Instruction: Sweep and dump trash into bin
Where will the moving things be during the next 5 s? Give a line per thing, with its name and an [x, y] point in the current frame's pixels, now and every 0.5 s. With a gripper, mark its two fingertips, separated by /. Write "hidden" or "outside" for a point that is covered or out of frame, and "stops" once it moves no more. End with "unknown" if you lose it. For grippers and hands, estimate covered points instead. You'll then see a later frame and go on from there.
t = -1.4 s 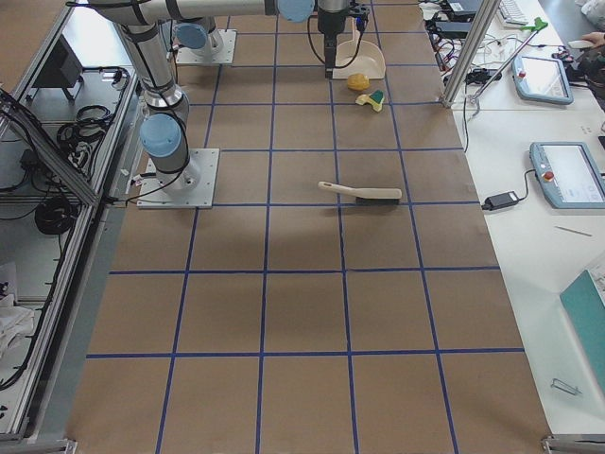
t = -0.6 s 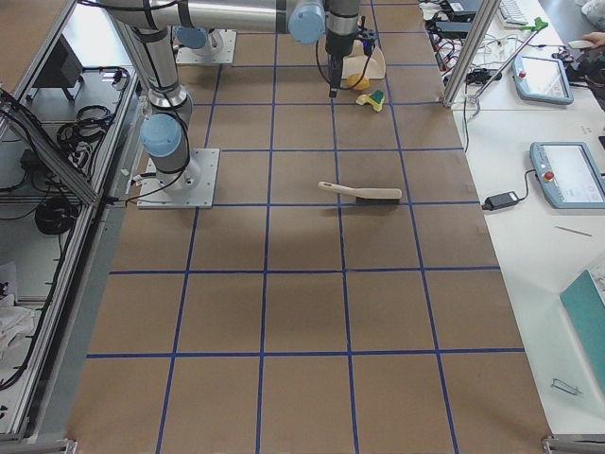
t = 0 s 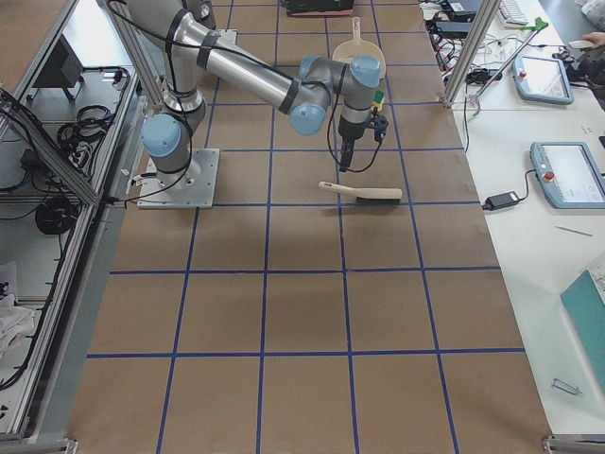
beige hand brush: [365, 193] [365, 193] [365, 193] [366, 190] [369, 175] [373, 159] [373, 143] [370, 125] [368, 107] [365, 98] [361, 93]
green and yellow sponge: [376, 96] [376, 96] [376, 96] [376, 96] [376, 96] [376, 96] [376, 96] [376, 95] [376, 94] [375, 90] [372, 85]
pale yellow curved scrap: [369, 102] [369, 102] [369, 102] [369, 102] [369, 102] [369, 102] [368, 101] [368, 101] [368, 100] [366, 96] [365, 90]
robot's left gripper: outside/[337, 9] [357, 23]/[342, 32] [366, 29]/[348, 33] [367, 32]/[349, 33] [366, 35]/[347, 35] [363, 35]/[345, 35] [361, 35]/[349, 36] stops
robot's right gripper: [344, 151]/[342, 170] [340, 184]/[338, 202] [340, 185]/[338, 203] [340, 186]/[338, 198] [339, 189]/[339, 195] [346, 167]/[347, 172] [345, 123]/[346, 128] [346, 108]/[346, 113] [345, 100]/[345, 105] [343, 93]/[342, 97] [339, 88]/[338, 93]

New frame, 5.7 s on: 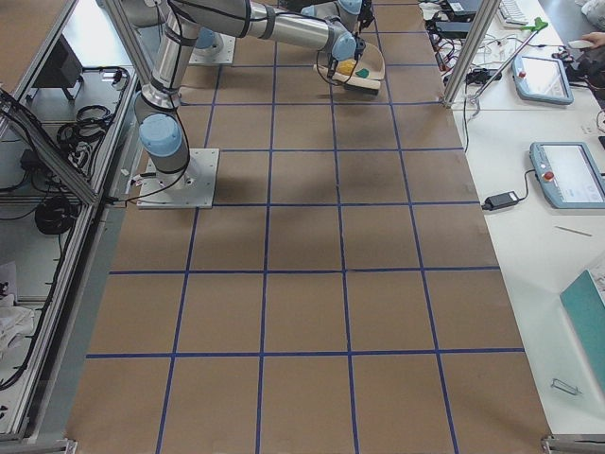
beige hand brush: [353, 81] [347, 69] [349, 66] [351, 64] [352, 67] [351, 76] [351, 85] [346, 78] [341, 69] [346, 63] [356, 70]
green and yellow sponge: [363, 73] [359, 63] [358, 60] [358, 58] stops
pale yellow curved scrap: hidden [356, 83] [355, 83] [354, 82] [354, 81] [354, 79] [354, 77] hidden hidden hidden [352, 68]
robot's right gripper: [331, 74]/[330, 79] [326, 60]/[324, 65] [322, 47]/[320, 52] [324, 45]/[323, 50] [331, 65]/[330, 69] [333, 76]/[333, 81] [328, 82]/[328, 86] [325, 71]/[324, 75] [318, 62]/[316, 67] [322, 50]/[320, 54] [338, 54]/[336, 59]

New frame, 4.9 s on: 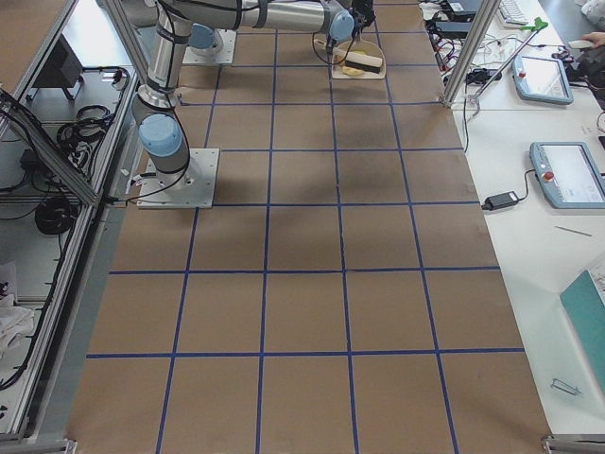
beige hand brush: [354, 59] [362, 101] [370, 144] [378, 187] [374, 191] [372, 191] stops
beige dustpan: [358, 57] [357, 51] [356, 44] [355, 38] hidden hidden hidden hidden hidden hidden hidden
orange-yellow lump: [343, 58] [342, 52] [341, 46] [340, 40] hidden hidden hidden hidden hidden hidden hidden
green and yellow sponge: [358, 56] [357, 50] [356, 45] [355, 39] hidden hidden hidden hidden hidden hidden hidden
pale yellow curved scrap: [353, 70] [352, 64] [351, 57] [350, 51] hidden hidden hidden hidden hidden hidden hidden
robot's left gripper: [360, 36]/[353, 35] [360, 36]/[353, 36] [361, 35]/[354, 35] [356, 23]/[349, 23] outside outside outside outside outside outside outside
robot's right gripper: [332, 50]/[330, 55] [356, 82]/[355, 88] [367, 148]/[366, 154] [352, 184]/[352, 191] [346, 188]/[346, 195] stops

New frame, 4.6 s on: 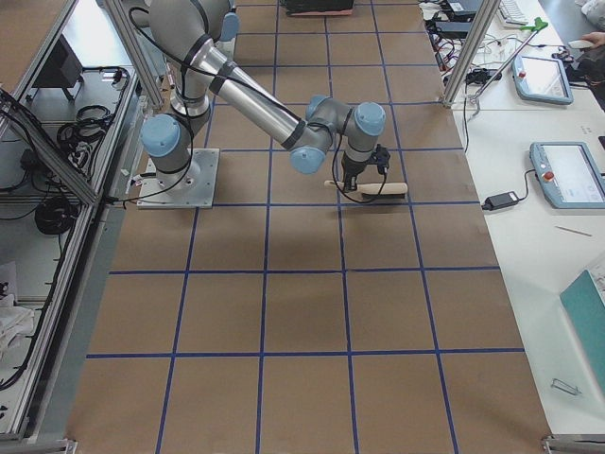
beige dustpan: hidden hidden hidden [354, 13] [359, 31] [364, 52] stops
robot's left gripper: outside outside outside outside [366, 14]/[359, 13] [372, 30]/[365, 29] [370, 34]/[363, 33] stops
robot's right gripper: [345, 186]/[345, 192] [345, 186]/[345, 192] [345, 185]/[345, 194] [348, 179]/[349, 197] [354, 148]/[357, 170] [337, 78]/[342, 97] [320, 61]/[325, 79] [315, 66]/[319, 84] stops

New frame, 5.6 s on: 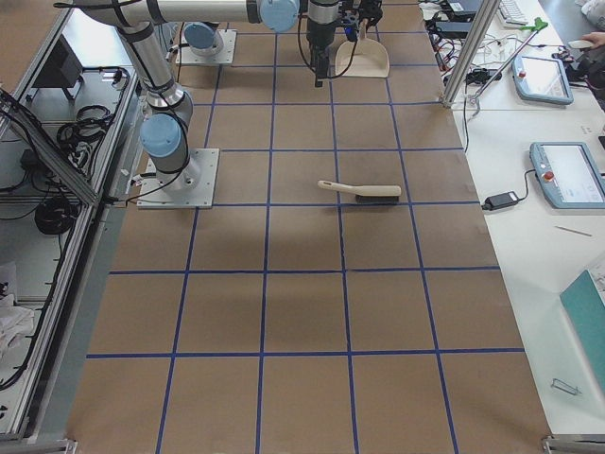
robot's left gripper: [365, 34]/[357, 34] [366, 25]/[356, 24] [357, 6]/[348, 7] outside/[343, 5] outside/[344, 4] outside/[336, 2] outside outside outside outside outside
robot's right gripper: [314, 68]/[318, 87] [314, 68]/[318, 87] [314, 69]/[318, 87] [316, 68]/[321, 87] [322, 67]/[326, 85] [326, 66]/[331, 84] stops

